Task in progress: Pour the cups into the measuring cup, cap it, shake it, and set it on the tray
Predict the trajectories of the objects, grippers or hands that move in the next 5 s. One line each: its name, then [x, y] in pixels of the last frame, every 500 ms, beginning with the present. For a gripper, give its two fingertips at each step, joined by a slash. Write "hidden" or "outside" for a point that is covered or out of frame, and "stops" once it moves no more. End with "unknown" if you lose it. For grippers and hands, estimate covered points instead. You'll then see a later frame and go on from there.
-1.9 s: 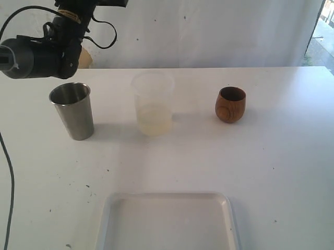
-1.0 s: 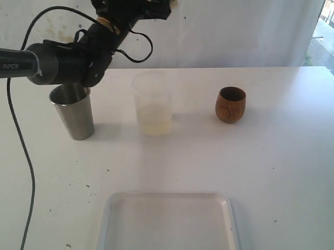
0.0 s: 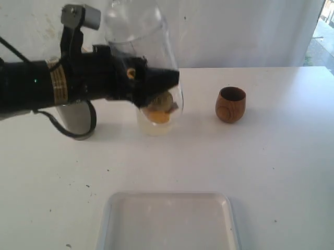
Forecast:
clear plastic shaker with lid: [146, 58] [163, 157] [187, 194] [187, 197] [187, 201] [187, 204] [188, 202] stops
robot's left gripper: [149, 67]/[177, 79] [167, 155]/[183, 186] [198, 184]/[202, 236] [196, 196]/[197, 249] [196, 196]/[197, 249] [196, 196]/[197, 249] [198, 194]/[199, 246] [197, 188]/[201, 246] [197, 186]/[202, 245] [194, 192]/outside [193, 188]/[197, 248]

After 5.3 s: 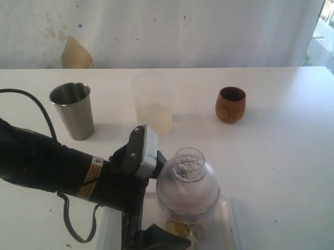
robot's left gripper: [185, 182]/[189, 243] [170, 186]/[172, 247] [152, 162]/[161, 218] [109, 101]/[137, 146] outside/[53, 54] outside outside outside outside outside outside

